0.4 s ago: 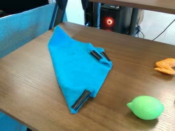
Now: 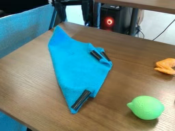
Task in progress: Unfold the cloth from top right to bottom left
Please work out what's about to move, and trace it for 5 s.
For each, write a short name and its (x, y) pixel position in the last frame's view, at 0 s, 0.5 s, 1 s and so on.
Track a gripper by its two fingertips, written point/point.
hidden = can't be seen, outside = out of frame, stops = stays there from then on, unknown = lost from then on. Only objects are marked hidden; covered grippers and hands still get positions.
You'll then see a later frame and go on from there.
blue cloth with black tape: (77, 68) (77, 68) (77, 68) (77, 68) (77, 68) (82, 67) stops
black robot gripper: (64, 21)/(87, 23) (71, 35)/(92, 33) (78, 48)/(97, 43) (81, 56)/(100, 52) (86, 61)/(102, 59) (92, 60)/(100, 58) (91, 57)/(98, 56) (89, 55)/(96, 54) (84, 57)/(100, 54) (87, 52)/(101, 50) (88, 51)/(101, 49)

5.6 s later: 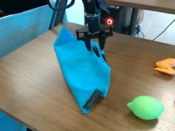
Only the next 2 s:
blue cloth with black tape: (83, 68) (83, 68) (82, 68) (82, 68) (61, 73)
black robot gripper: (90, 51)/(102, 50) (94, 50)/(97, 49) (92, 43)/(95, 43) (61, 46)/(64, 45) (21, 52)/(25, 50)

